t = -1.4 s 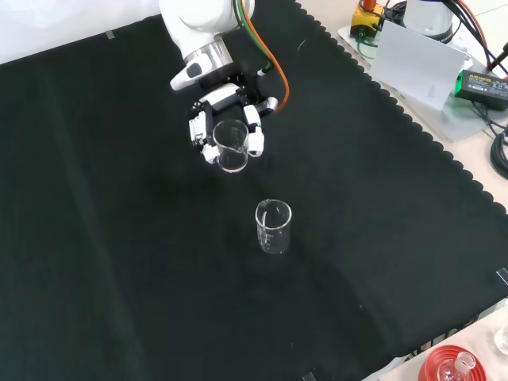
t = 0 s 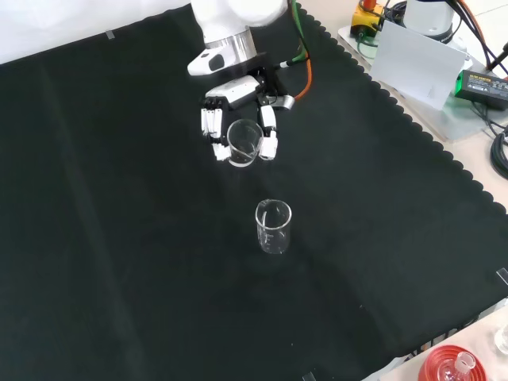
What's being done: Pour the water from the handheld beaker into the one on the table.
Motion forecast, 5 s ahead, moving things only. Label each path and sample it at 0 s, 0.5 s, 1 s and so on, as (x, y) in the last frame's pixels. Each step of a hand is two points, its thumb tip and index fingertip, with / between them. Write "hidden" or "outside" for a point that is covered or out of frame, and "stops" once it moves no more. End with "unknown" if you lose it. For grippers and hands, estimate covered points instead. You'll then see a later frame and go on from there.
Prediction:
clear glass beaker: (244, 143) (250, 151) (256, 159) (259, 170) (257, 178) (255, 177) (258, 176) (261, 175) (264, 179) stops
white five-fingered robot hand: (266, 156)/(225, 157) (272, 165)/(230, 167) (278, 174)/(236, 177) (279, 185)/(238, 188) (276, 194)/(235, 196) (274, 194)/(233, 196) (277, 191)/(236, 194) (281, 189)/(240, 194) (284, 192)/(244, 198) stops

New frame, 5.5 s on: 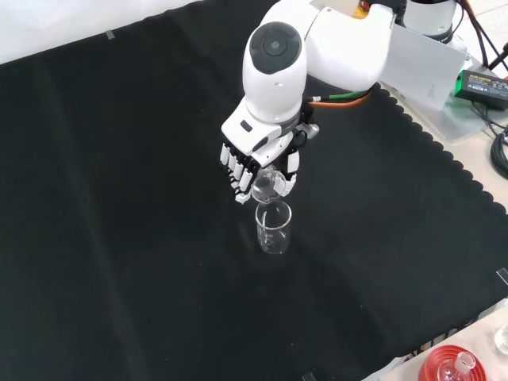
clear glass beaker: (265, 181) (266, 181) (268, 186) (267, 180) (268, 187) (266, 179) (267, 183) (268, 185) (271, 188) stops
white five-fingered robot hand: (283, 194)/(244, 200) (284, 193)/(245, 201) (285, 198)/(246, 206) (283, 192)/(245, 200) (283, 198)/(245, 206) (282, 190)/(245, 199) (282, 194)/(245, 204) (284, 196)/(246, 206) (287, 198)/(250, 208) stops

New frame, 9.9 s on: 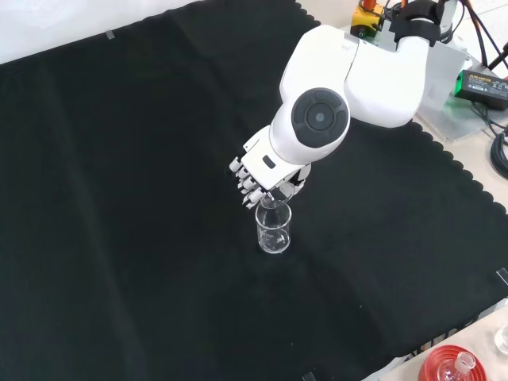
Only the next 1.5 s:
clear glass beaker: (273, 186) (273, 186) (272, 184) (267, 175)
white five-fingered robot hand: (286, 193)/(251, 206) (286, 193)/(251, 206) (285, 191)/(249, 204) (281, 184)/(244, 194)

